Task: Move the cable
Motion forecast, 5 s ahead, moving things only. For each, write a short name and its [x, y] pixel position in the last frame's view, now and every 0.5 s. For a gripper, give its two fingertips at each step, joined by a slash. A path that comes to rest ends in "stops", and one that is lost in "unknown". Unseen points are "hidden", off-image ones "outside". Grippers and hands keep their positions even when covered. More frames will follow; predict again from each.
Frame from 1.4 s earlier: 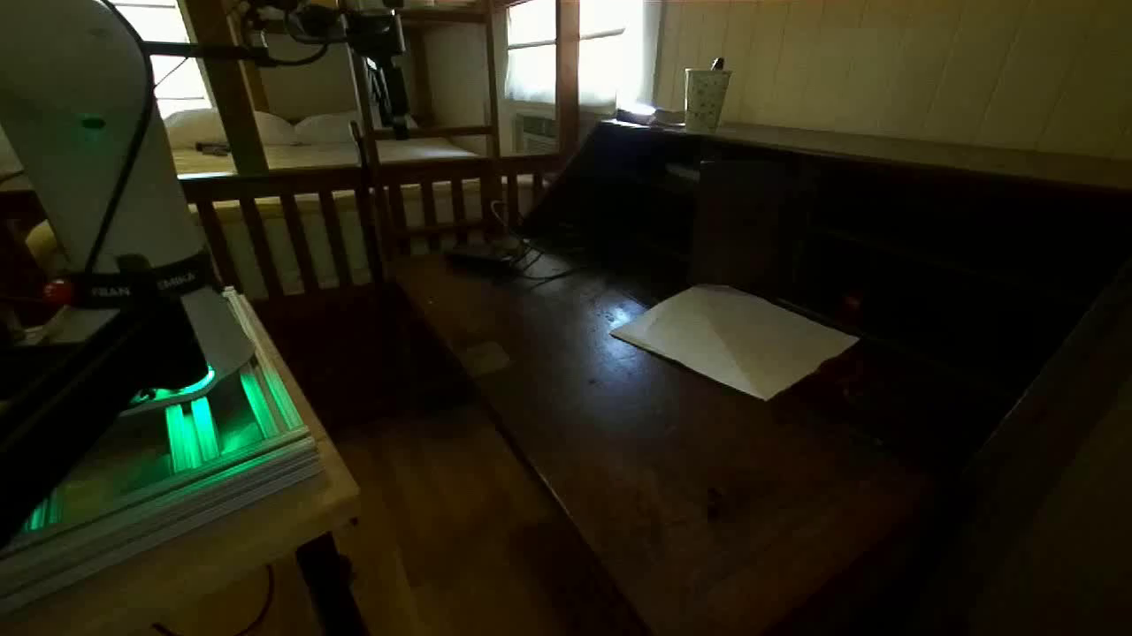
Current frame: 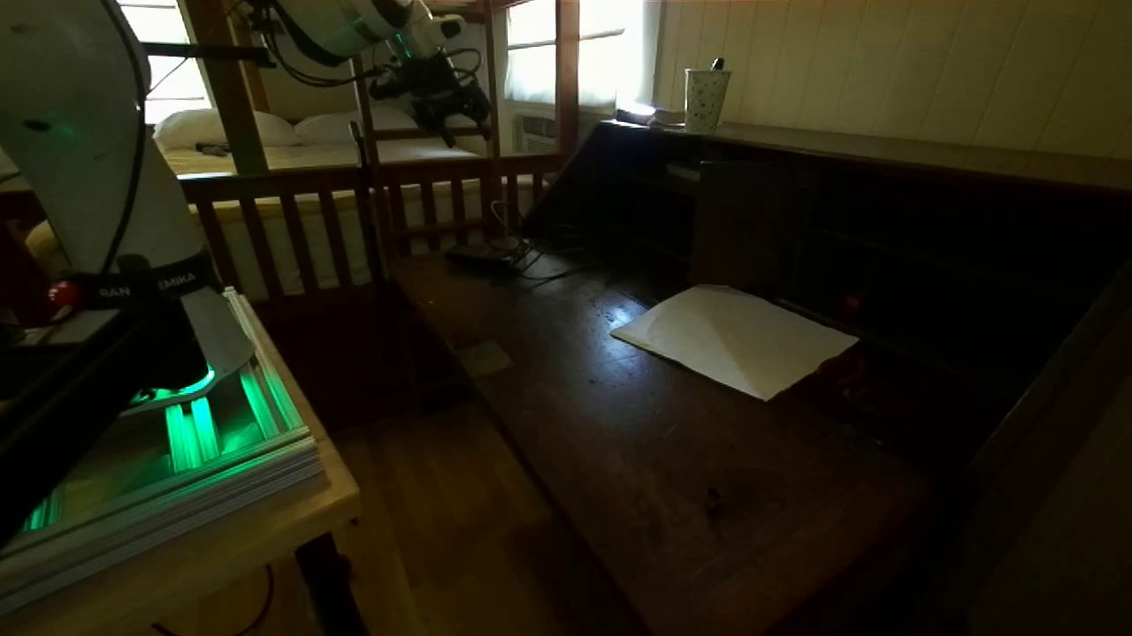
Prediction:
thin black cable: [536, 253] [536, 253] [536, 253] [536, 253] [536, 253] [536, 253] [536, 252] [537, 245] [556, 188] [575, 150] [586, 149]
gripper: [488, 138]/[454, 145] [507, 115]/[474, 136] [510, 169]/[480, 194] [513, 171]/[483, 195] [510, 182]/[481, 206] [507, 196]/[489, 211] [499, 211]/[497, 213] [505, 199]/[504, 201] [545, 106]/[543, 108] [566, 26]/[565, 28] [574, 8]/[573, 11]

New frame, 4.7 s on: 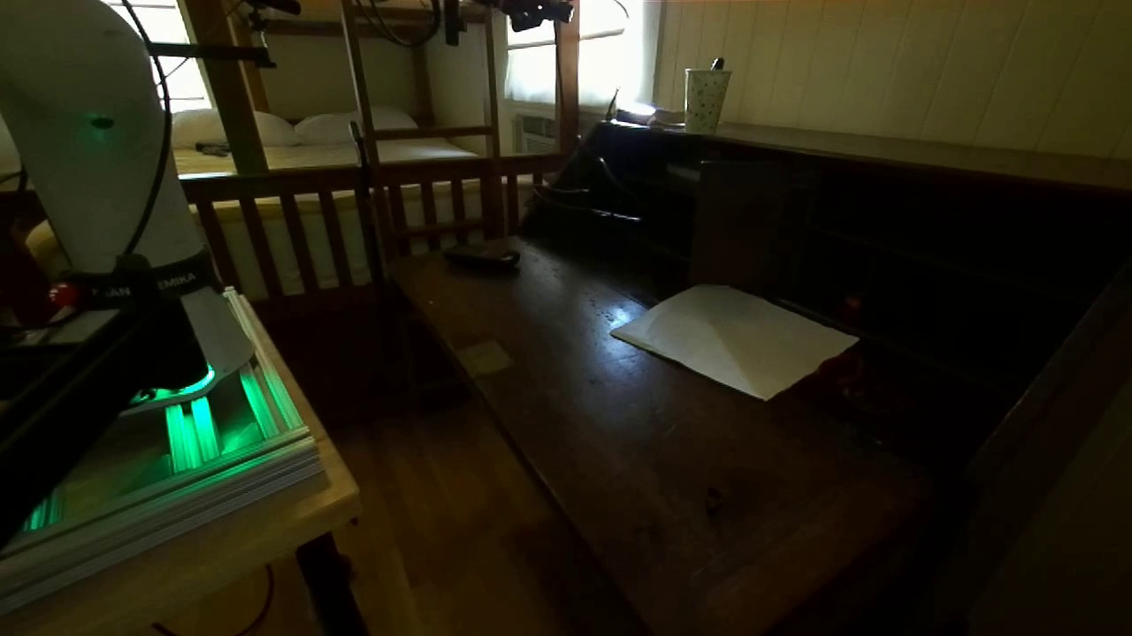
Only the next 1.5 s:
thin black cable: [584, 143] [587, 156] [580, 192] [580, 214]
gripper: [571, 12]/[570, 14] [572, 31]/[572, 33] [576, 74]/[575, 76] [585, 98]/[585, 100]

